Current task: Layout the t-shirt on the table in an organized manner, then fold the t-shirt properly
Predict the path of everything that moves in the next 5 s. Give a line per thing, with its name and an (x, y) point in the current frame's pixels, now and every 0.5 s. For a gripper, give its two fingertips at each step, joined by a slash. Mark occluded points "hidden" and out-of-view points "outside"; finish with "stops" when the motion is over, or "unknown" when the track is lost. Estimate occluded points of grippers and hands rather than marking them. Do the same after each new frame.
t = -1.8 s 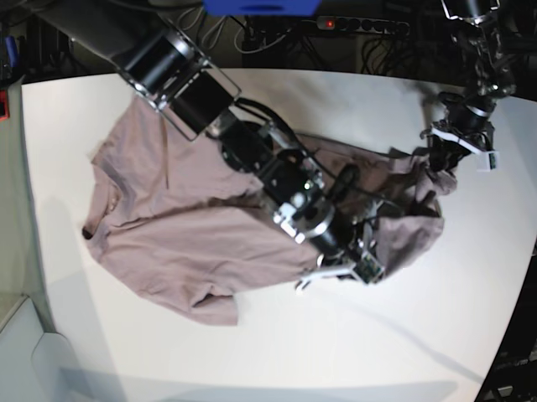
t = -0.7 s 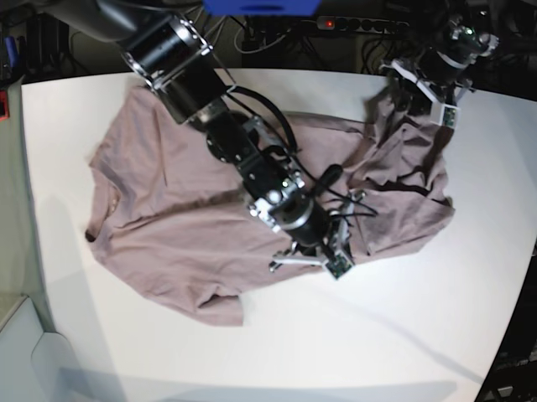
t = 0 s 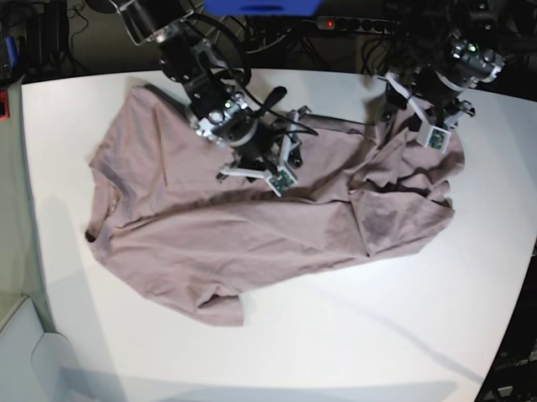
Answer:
mauve t-shirt: (251, 201) (252, 200) (253, 199) (254, 199) (262, 195) (264, 192) stops
robot's left gripper: (407, 126)/(382, 117) (428, 195)/(400, 193) (430, 224)/(403, 224) (434, 228)/(410, 232) (448, 266)/(423, 267) (447, 272)/(422, 272) (443, 238)/(418, 236) (444, 246)/(420, 248) (453, 279)/(428, 278) (480, 256)/(455, 257) (466, 206)/(445, 209)
robot's right gripper: (298, 166)/(284, 176) (293, 147)/(278, 157) (304, 139)/(290, 150) (312, 125)/(298, 137) (272, 98)/(260, 110) (269, 106)/(256, 120) (326, 134)/(311, 147) (304, 110)/(290, 122) (271, 86)/(258, 99) (260, 88)/(248, 102) (244, 156)/(218, 176)

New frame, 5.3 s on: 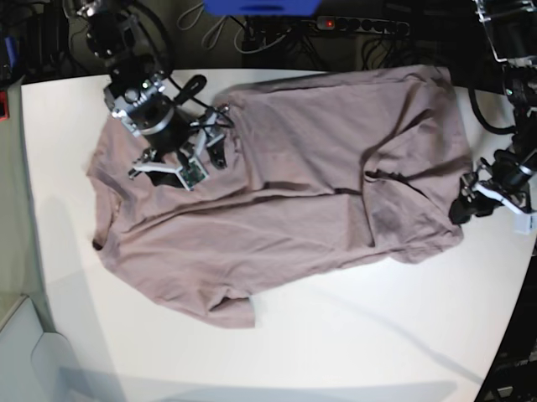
mauve t-shirt: (264, 188) (264, 188) (264, 188) (268, 193) (262, 190) (260, 188) (260, 188) (260, 189) (258, 189) (254, 184) (252, 183)
robot's left gripper: (473, 217)/(451, 221) (395, 192)/(368, 193) (414, 193)/(387, 192) (420, 207)/(394, 208) (436, 226)/(409, 227) (469, 242)/(442, 242) (427, 184)/(398, 177) (399, 130)/(371, 126) (459, 107)/(432, 102) (461, 130)/(431, 120) (475, 94)/(445, 83)
robot's right gripper: (221, 169)/(194, 187) (200, 183)/(174, 198) (198, 176)/(176, 188) (162, 205)/(160, 206) (166, 118)/(164, 119) (178, 90)/(151, 105) (137, 179)/(108, 189) (165, 185)/(141, 195) (130, 185)/(106, 196) (138, 176)/(112, 192) (156, 116)/(125, 137)

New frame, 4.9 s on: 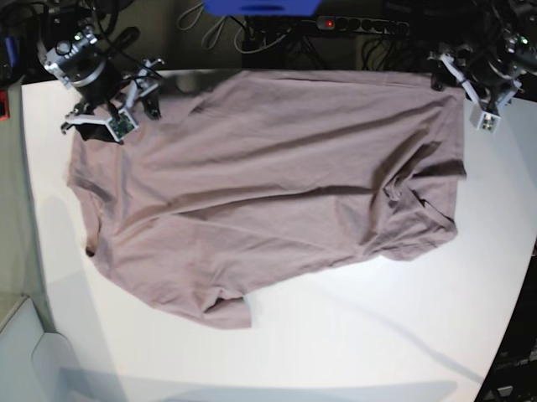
mauve t-shirt: (252, 183) (252, 183) (252, 183) (252, 183) (252, 183) (252, 183) (252, 183) (252, 183) (245, 209) (264, 301) (214, 364)
robot's left gripper: (465, 97)/(436, 87) (458, 74)/(430, 68) (425, 77)/(406, 72) (421, 74)/(418, 73) (454, 102)/(454, 102) (479, 120)/(468, 117) (464, 99)/(447, 96) (442, 107)/(440, 107) (478, 170)/(476, 169) (482, 370)/(481, 369) outside
robot's right gripper: (156, 121)/(124, 142) (155, 103)/(125, 122) (159, 101)/(129, 119) (160, 99)/(130, 117) (160, 100)/(131, 117) (157, 105)/(133, 119) (157, 105)/(133, 120) (156, 106)/(134, 119) (133, 178)/(130, 180) (80, 365)/(77, 367) outside

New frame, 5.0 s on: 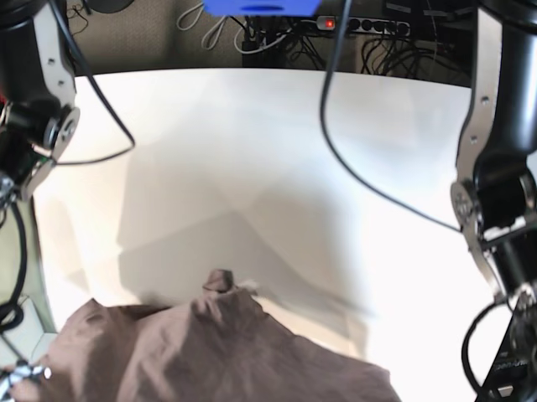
mauve t-shirt: (214, 364) (273, 306) (275, 243) (275, 225) (272, 238) (266, 271) (268, 340) (251, 348) (236, 311) (264, 276) (248, 258)
robot's left gripper: outside (471, 304)/(470, 303) (465, 189)/(464, 188) (463, 162)/(462, 161) (478, 168)/(477, 167) (517, 269)/(515, 268) outside outside outside (441, 345)/(440, 344) (445, 330)/(413, 325)
robot's right gripper: outside (104, 278)/(102, 280) (175, 153)/(172, 155) (176, 116)/(161, 130) (170, 107)/(165, 111) (86, 237)/(84, 239) (20, 399)/(17, 400) outside outside (113, 400)/outside (113, 342)/(83, 352)

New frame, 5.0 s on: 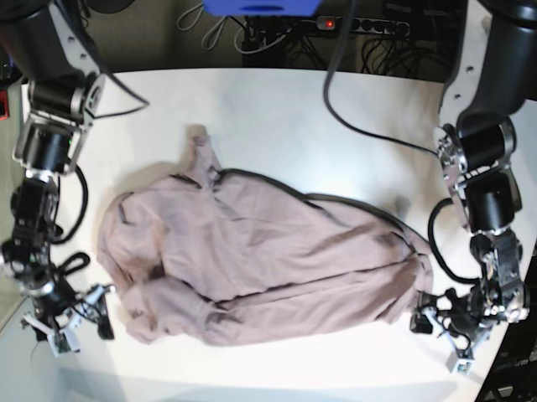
mauve t-shirt: (248, 258) (248, 260) (248, 260) (248, 260) (267, 240) (267, 236) (267, 233) (267, 233) (275, 238) (284, 244) (289, 244)
robot's left gripper: (445, 330)/(413, 325) (445, 261)/(406, 248) (426, 236)/(387, 222) (436, 236)/(397, 222) (433, 236)/(394, 222) (409, 259)/(367, 242) (370, 246)/(332, 228) (369, 246)/(331, 228) (369, 245)/(331, 227) (385, 239)/(347, 221) (395, 229)/(357, 210)
robot's right gripper: (113, 342)/(83, 352) (124, 230)/(92, 243) (188, 163)/(155, 177) (221, 150)/(191, 164) (287, 120)/(286, 121) (277, 90)/(256, 112) (194, 113)/(168, 126) (179, 135)/(153, 143) (174, 172)/(172, 172) (176, 286)/(174, 287) (251, 243)/(244, 262)

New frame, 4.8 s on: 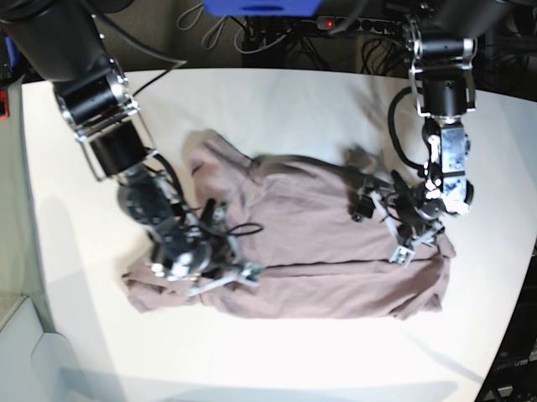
mauve t-shirt: (289, 245) (289, 244) (292, 246) (295, 249) (298, 251) (286, 234) (277, 219) (277, 219) (277, 219) (270, 217) (260, 214)
robot's right gripper: (227, 255)/(226, 258) (212, 247)/(186, 277) (215, 180)/(187, 203) (254, 172)/(227, 195) (244, 219)/(241, 221) (211, 108)/(210, 111) (187, 61)/(172, 85) (198, 151)/(175, 174) (225, 169)/(203, 190) (146, 171)/(144, 172) (125, 105)/(114, 109)

